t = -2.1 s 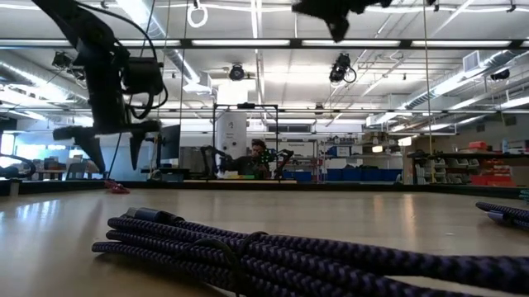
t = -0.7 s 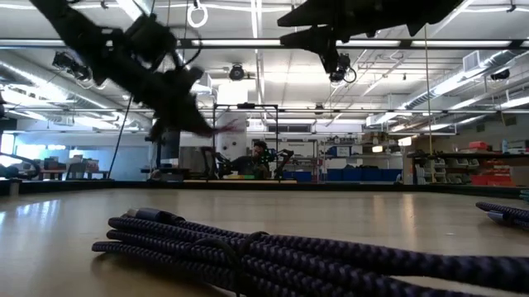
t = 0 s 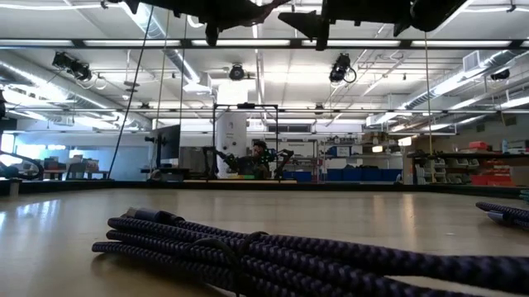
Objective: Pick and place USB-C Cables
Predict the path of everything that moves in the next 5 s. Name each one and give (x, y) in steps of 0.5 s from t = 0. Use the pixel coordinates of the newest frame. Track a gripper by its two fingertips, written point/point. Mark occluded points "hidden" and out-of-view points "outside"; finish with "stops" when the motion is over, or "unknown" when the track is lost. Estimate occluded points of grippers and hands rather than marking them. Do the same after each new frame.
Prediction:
red coiled cable: (264, 12) (266, 22) (383, 11) hidden hidden hidden hidden hidden hidden hidden hidden
robot's left gripper: (262, 14)/(263, 12) (267, 27)/(267, 24) (229, 88)/(236, 76) (229, 89)/(235, 79) (229, 89)/(235, 80) (229, 89)/(235, 80) (229, 89)/(235, 80) (229, 89)/(235, 80) (232, 82)/(234, 72) (225, 59)/(218, 42) (200, 55)/(194, 30)
robot's right gripper: outside/(279, 15) outside/(279, 1) (322, 3)/(322, 4) outside outside outside outside outside outside outside outside/(493, 48)

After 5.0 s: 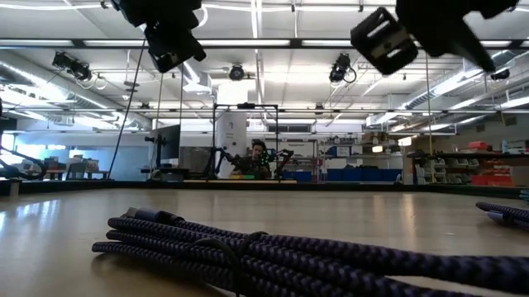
robot's left gripper: (200, 55)/(194, 30) (196, 59)/(190, 35) (196, 59)/(190, 35) (197, 59)/(190, 36) (204, 61)/(198, 40) (209, 65)/(204, 46) (209, 65)/(204, 46) (209, 66)/(204, 46) (209, 65)/(204, 46) (210, 65)/(206, 46) (214, 64)/(210, 45)
robot's right gripper: outside/(493, 48) outside/(495, 171) outside/(527, 239) (383, 73)/(380, 74) outside outside outside outside outside outside outside

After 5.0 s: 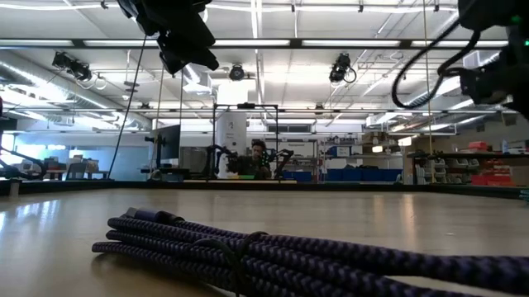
green coiled cable: (524, 196) (524, 196) (520, 189) (510, 171) (497, 134) (478, 79) hidden hidden hidden hidden hidden
robot's right gripper: outside outside outside outside (523, 148)/(526, 147) (474, 83)/(475, 83) (432, 16)/(432, 19) outside outside outside outside

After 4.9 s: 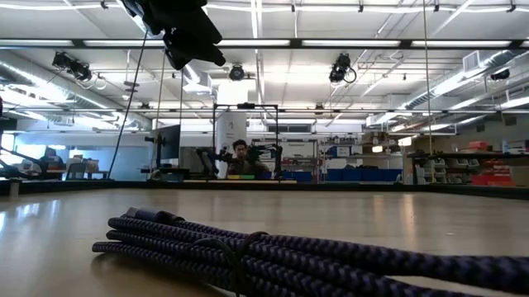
robot's left gripper: (220, 60)/(218, 43) (220, 60)/(218, 42) (220, 60)/(218, 42) (220, 60)/(218, 42) (220, 60)/(218, 42) (220, 60)/(218, 42) (220, 60)/(218, 42) (221, 60)/(218, 43) (221, 61)/(219, 43) (220, 57)/(217, 37) outside

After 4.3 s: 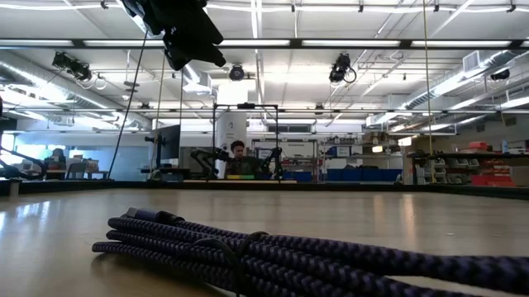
robot's left gripper: (221, 61)/(218, 43) (192, 7)/outside outside (217, 80)/(167, 38) (137, 47)/(106, 18) outside outside outside outside outside outside
robot's right gripper: outside outside/(497, 18) outside outside outside outside/(239, 52) outside/(307, 282) (384, 267)/(381, 263) outside outside outside

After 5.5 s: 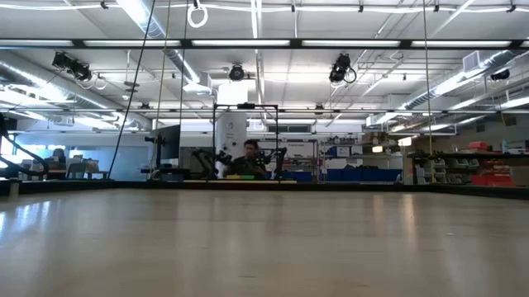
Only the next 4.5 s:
robot's right gripper: outside outside outside outside outside (432, 33)/(432, 33) (425, 63)/(425, 63) (410, 77)/(409, 78) stops

